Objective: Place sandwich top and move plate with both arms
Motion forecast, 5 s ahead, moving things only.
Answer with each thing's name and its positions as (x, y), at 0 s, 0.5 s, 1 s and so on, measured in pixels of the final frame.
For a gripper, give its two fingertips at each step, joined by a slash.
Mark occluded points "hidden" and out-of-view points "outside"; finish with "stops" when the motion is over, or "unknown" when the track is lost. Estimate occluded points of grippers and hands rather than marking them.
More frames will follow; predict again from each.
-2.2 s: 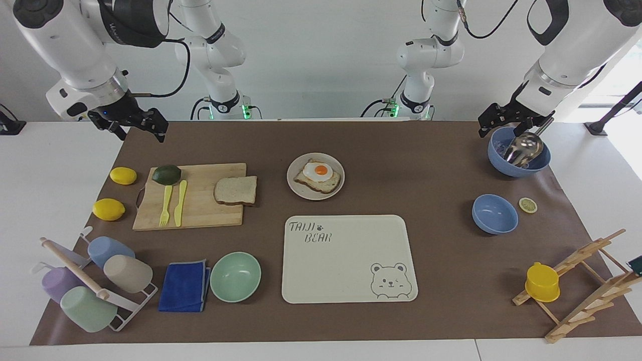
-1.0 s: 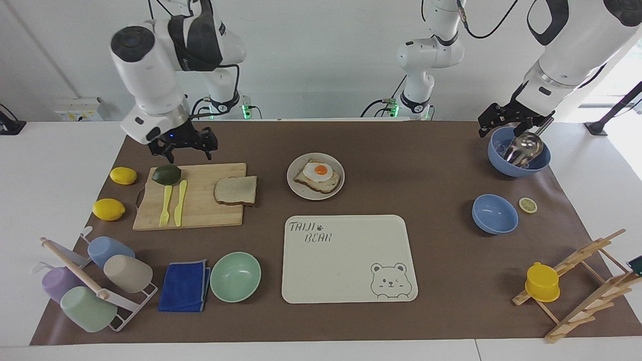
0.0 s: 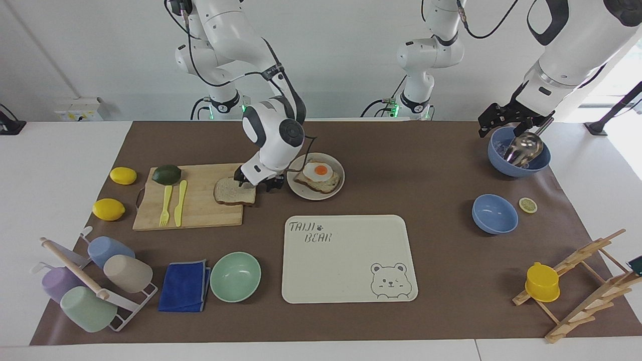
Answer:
plain bread slice: (236, 191) (236, 191) (234, 191) (258, 187) (283, 179) (308, 172) stops
robot's left gripper: (482, 136)/(516, 135) (482, 136)/(516, 135) (482, 136)/(516, 135) (482, 136)/(516, 135) (482, 136)/(516, 135) (482, 136)/(516, 135) (482, 136)/(516, 135) (475, 134)/(508, 134) (408, 144)/(436, 146) (354, 161)/(379, 163) (343, 168)/(363, 168)
robot's right gripper: (240, 185)/(265, 191) (236, 185)/(260, 190) (240, 187)/(249, 188) (260, 178)/(264, 178) (306, 159)/(309, 159) (313, 163)/(325, 164) (277, 170)/(307, 173) (180, 158)/(213, 162) (132, 138)/(167, 139) (129, 144)/(165, 143) (119, 144)/(154, 142)

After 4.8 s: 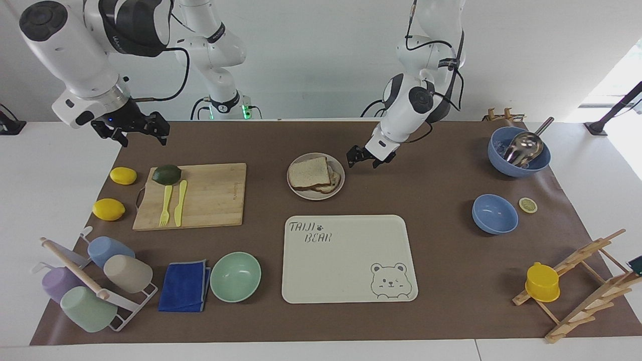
plain bread slice: (310, 173) (310, 173) (310, 173) (310, 173) (310, 176) (314, 183) (321, 188) (340, 221) (349, 244) (347, 249) (346, 250)
round beige plate: (316, 176) (316, 176) (316, 176) (316, 176) (315, 178) (319, 183) (325, 188) (344, 221) (354, 244) (352, 248) (350, 249)
bread slice with fried egg: (317, 176) (317, 176) (317, 176) (317, 176) (316, 178) (320, 184) (327, 189) (347, 222) (356, 245) (354, 249) (353, 250)
robot's left gripper: (349, 166)/(371, 167) (333, 172)/(352, 172) (333, 175)/(347, 175) (336, 176)/(342, 176) (339, 176)/(340, 176) (343, 178)/(344, 178) (354, 186)/(355, 186) (384, 223)/(385, 223) (382, 245)/(383, 245) (376, 244)/(383, 245) (391, 237)/(416, 239)

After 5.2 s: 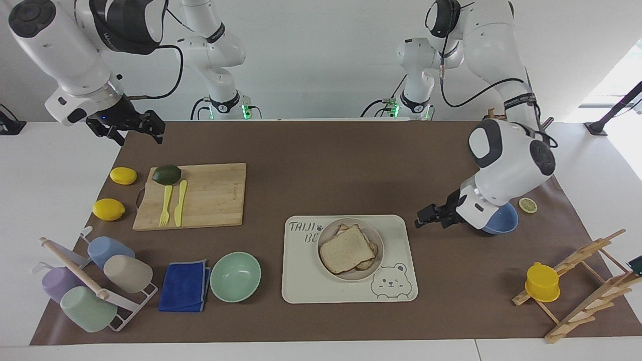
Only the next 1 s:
robot's left gripper: (415, 226)/(440, 227) (468, 168)/(499, 167) (481, 122)/(514, 120)

